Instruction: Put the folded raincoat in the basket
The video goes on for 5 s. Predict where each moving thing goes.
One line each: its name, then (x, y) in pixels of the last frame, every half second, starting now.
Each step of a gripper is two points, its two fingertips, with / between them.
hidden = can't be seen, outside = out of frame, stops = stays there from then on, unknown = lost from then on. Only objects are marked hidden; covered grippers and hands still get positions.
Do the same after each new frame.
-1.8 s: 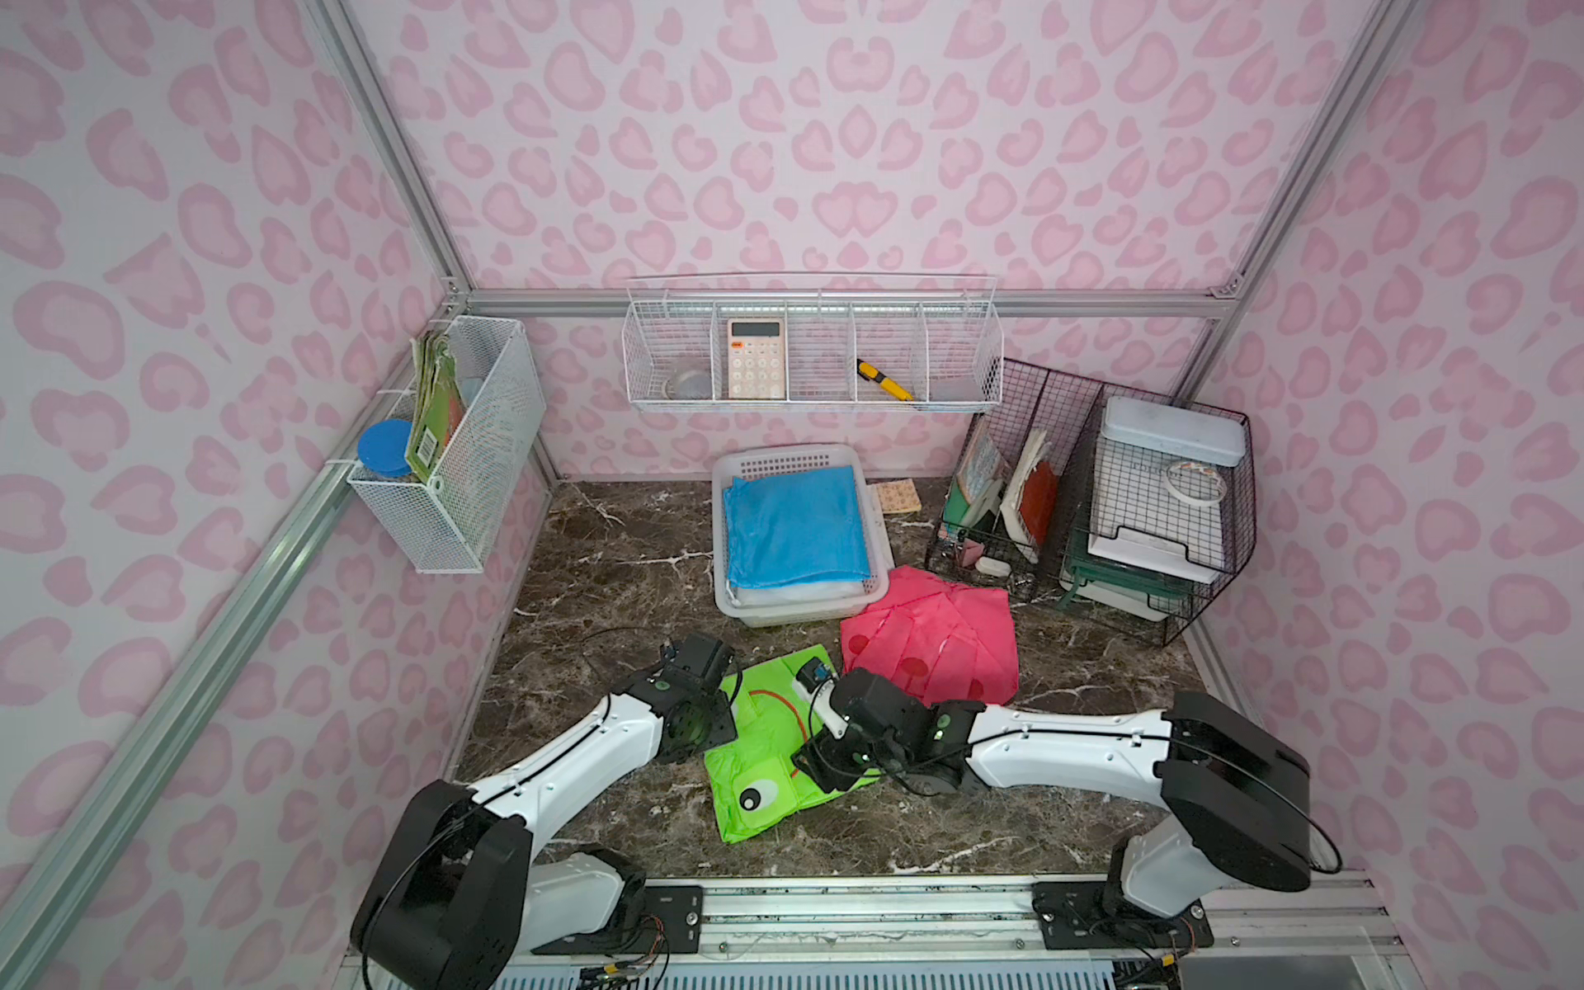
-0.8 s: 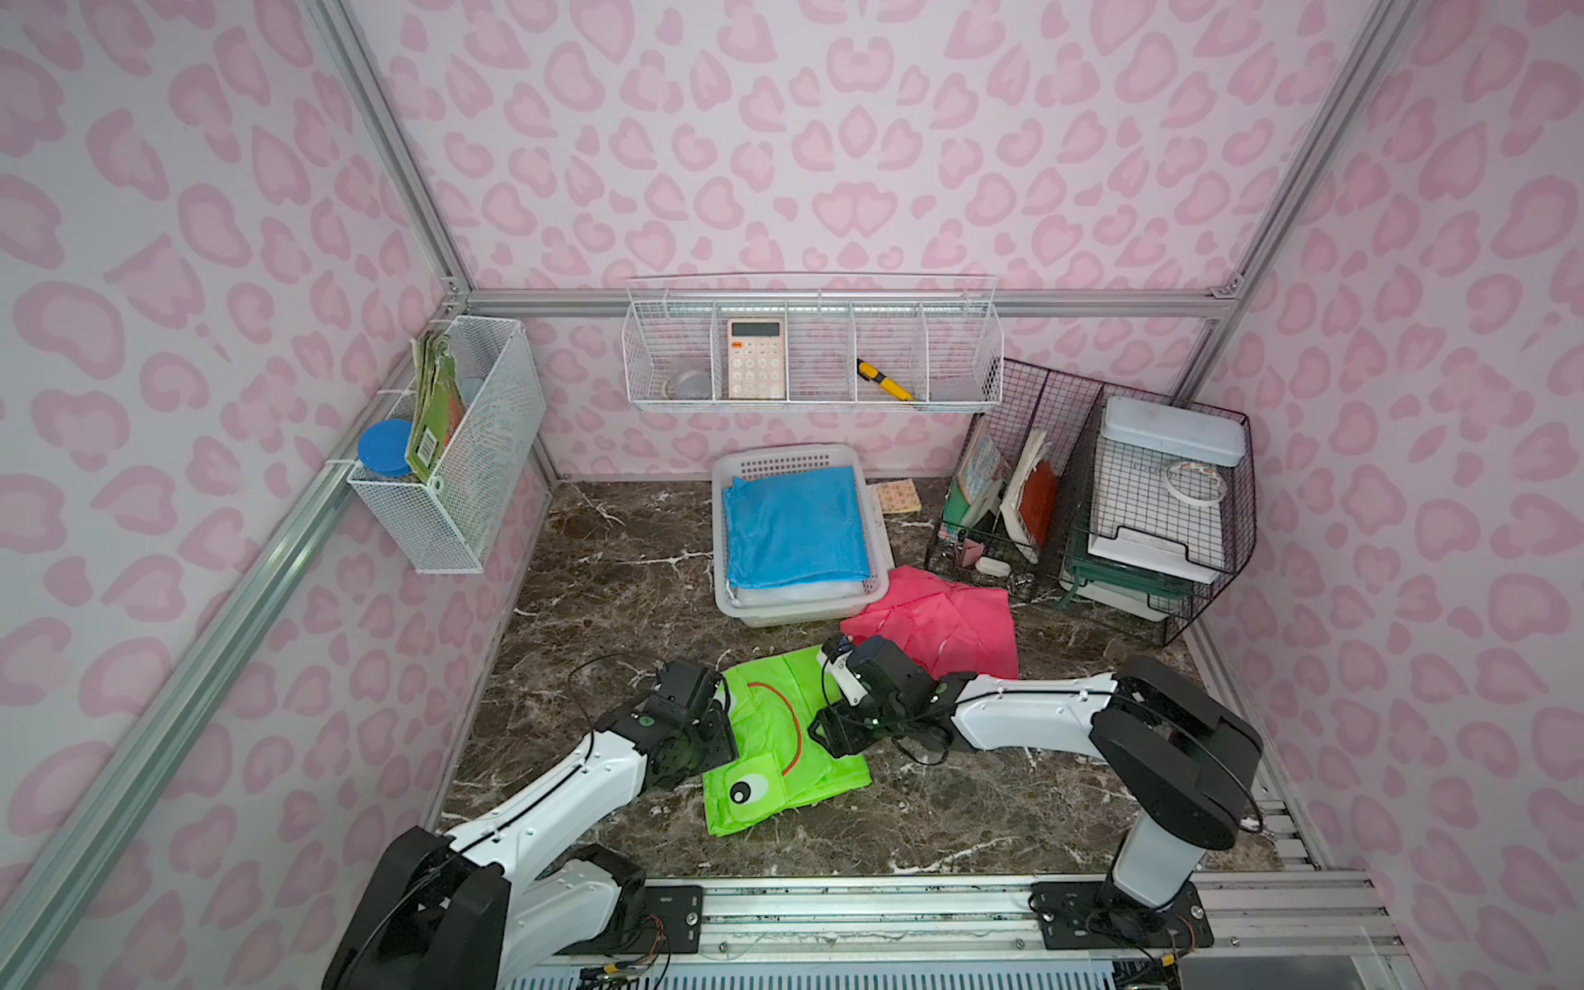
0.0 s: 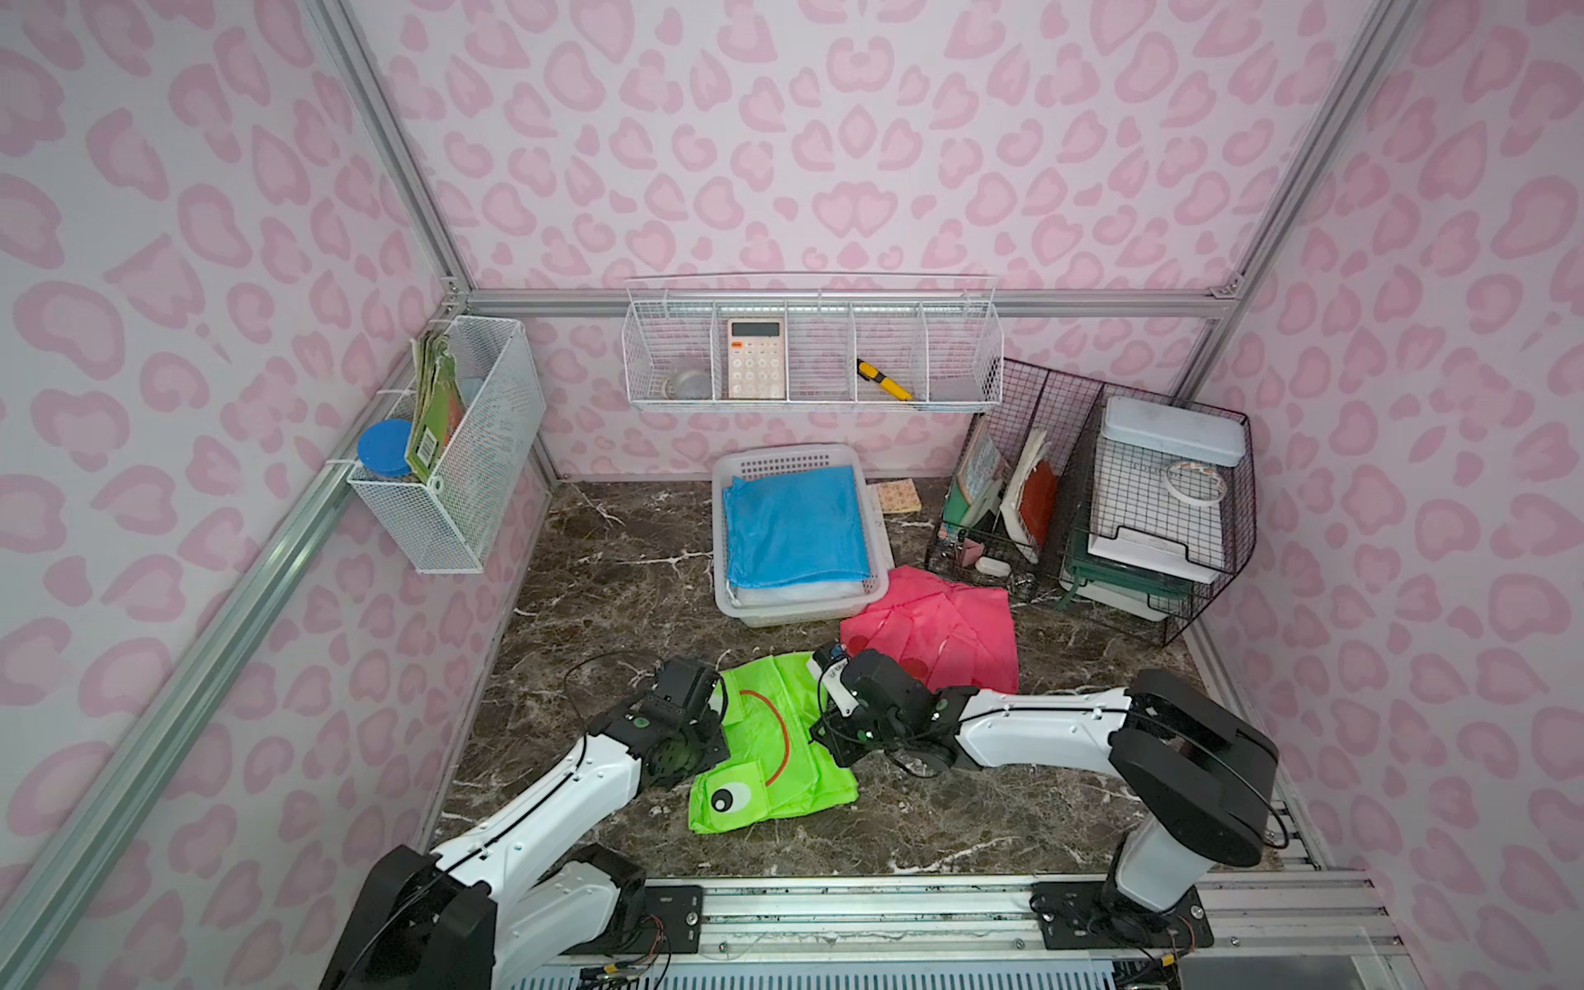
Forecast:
green frog raincoat: (770, 740) (774, 679) (791, 589) (799, 537) (796, 524) stops
pink raincoat: (931, 641) (931, 643) (931, 648) (931, 648) (931, 648) (931, 648) (931, 648) (931, 648) (931, 648) (918, 653) (853, 684)
robot's left gripper: (707, 751)/(710, 750) (718, 682)/(721, 681) (740, 597)/(743, 597) (753, 521)/(756, 520) (749, 496)/(752, 495) (739, 511)/(748, 509) (715, 498)/(756, 489) (676, 591)/(729, 571) (679, 714)/(732, 694) (681, 743)/(734, 722) (684, 756)/(736, 733)
robot's right gripper: (811, 734)/(818, 730) (802, 666)/(811, 662) (822, 582)/(830, 579) (830, 523)/(837, 522) (830, 494)/(835, 493) (831, 513)/(840, 512) (819, 497)/(857, 493) (874, 551)/(920, 544) (926, 621)/(971, 619) (917, 647)/(960, 644) (856, 696)/(900, 686)

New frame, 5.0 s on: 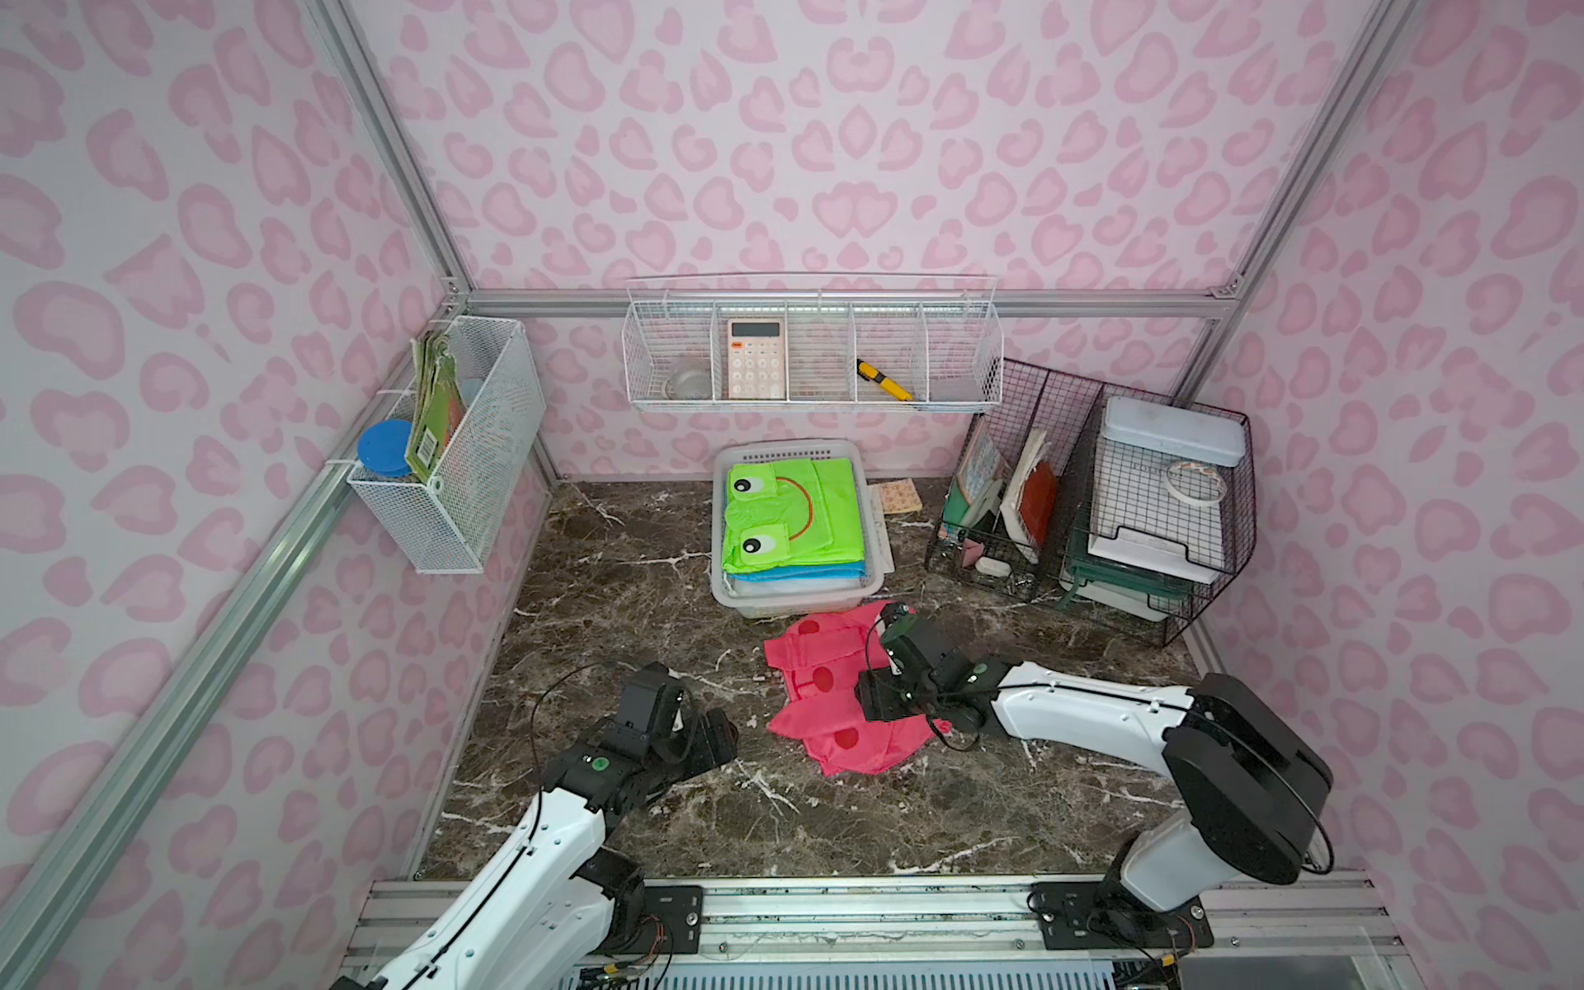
pink raincoat: (849, 686) (859, 686) (822, 720) (813, 724) (812, 725) (814, 722) (806, 706) (795, 636) (789, 564) (785, 526) (782, 511)
robot's left gripper: (685, 756)/(736, 734) (702, 743)/(753, 723) (696, 736)/(750, 716) (718, 735)/(763, 718) (738, 718)/(772, 704) (750, 714)/(756, 711) (740, 694)/(743, 693) (731, 608)/(733, 607) (727, 535)/(730, 534) (734, 487)/(737, 486) (737, 478)/(739, 477)
robot's right gripper: (858, 690)/(902, 681) (888, 649)/(931, 644) (849, 705)/(888, 692) (872, 683)/(912, 679) (845, 705)/(882, 696) (854, 704)/(865, 701) (845, 677)/(853, 675) (831, 573)/(840, 571) (835, 518)/(843, 517) (828, 483)/(835, 483) (827, 482)/(834, 483)

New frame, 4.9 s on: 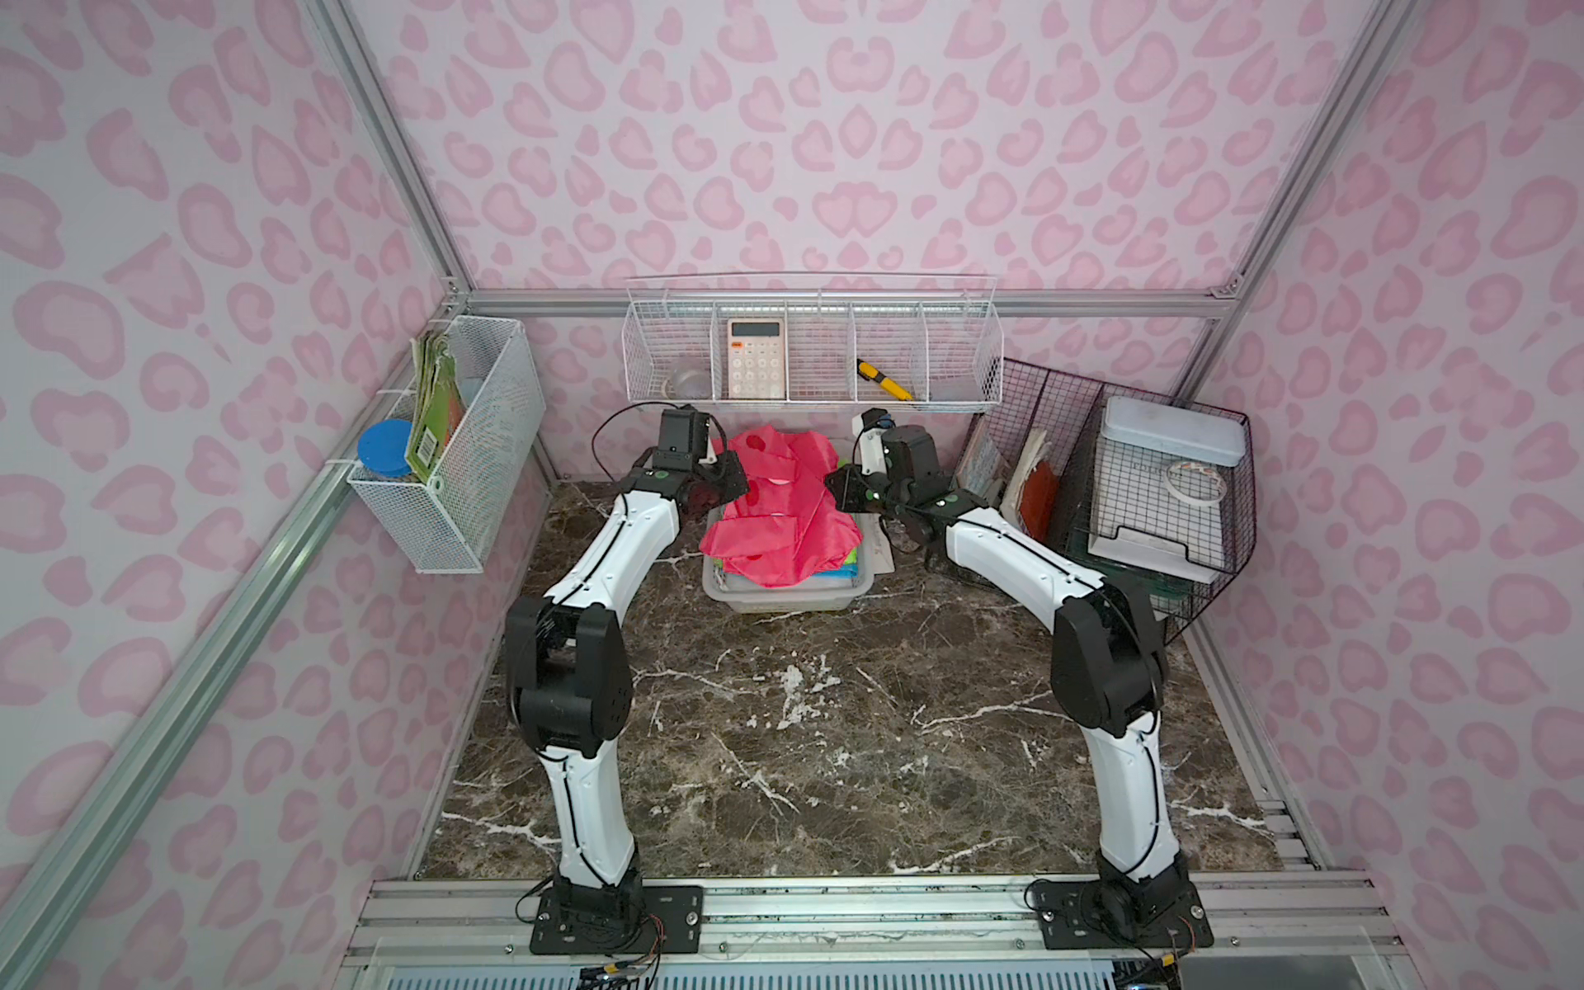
robot's left gripper: (734, 478)/(737, 477) (733, 492)/(735, 492) (714, 481)/(731, 475) (732, 483)/(760, 474) (755, 506)/(781, 497) (757, 519)/(783, 511) (754, 506)/(783, 498) (766, 533)/(795, 525) (762, 544)/(790, 536) (748, 504)/(784, 494) (677, 584)/(732, 571)
robot's right gripper: (825, 479)/(831, 479) (831, 501)/(840, 502) (814, 499)/(843, 498) (811, 490)/(842, 489) (806, 500)/(834, 499) (803, 510)/(833, 507) (809, 499)/(842, 494) (808, 536)/(840, 528) (801, 539)/(833, 532) (808, 508)/(847, 500) (876, 539)/(938, 526)

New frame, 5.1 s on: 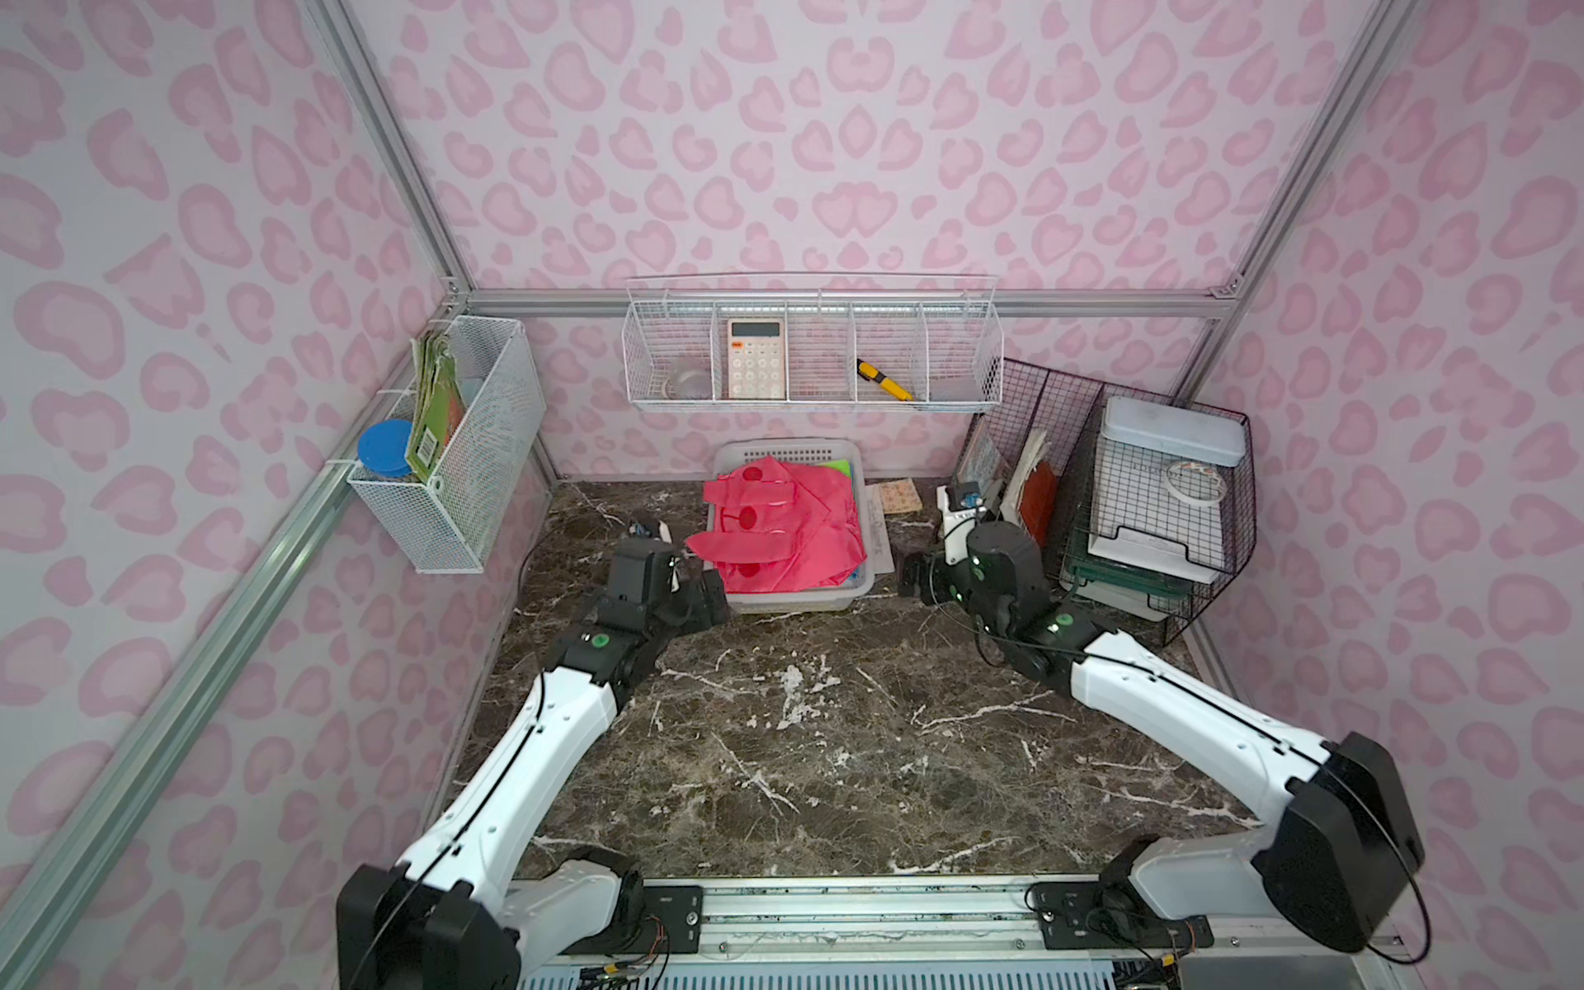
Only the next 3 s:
robot's left gripper: (660, 598)/(720, 584) (600, 653)/(667, 640) (624, 626)/(685, 626) (624, 607)/(684, 606) (630, 608)/(689, 609) (632, 610)/(691, 612) (638, 618)/(696, 623)
robot's right gripper: (895, 546)/(958, 534) (1005, 596)/(1073, 597) (1058, 628)/(1128, 640) (1058, 608)/(1127, 614) (1063, 600)/(1131, 610) stops

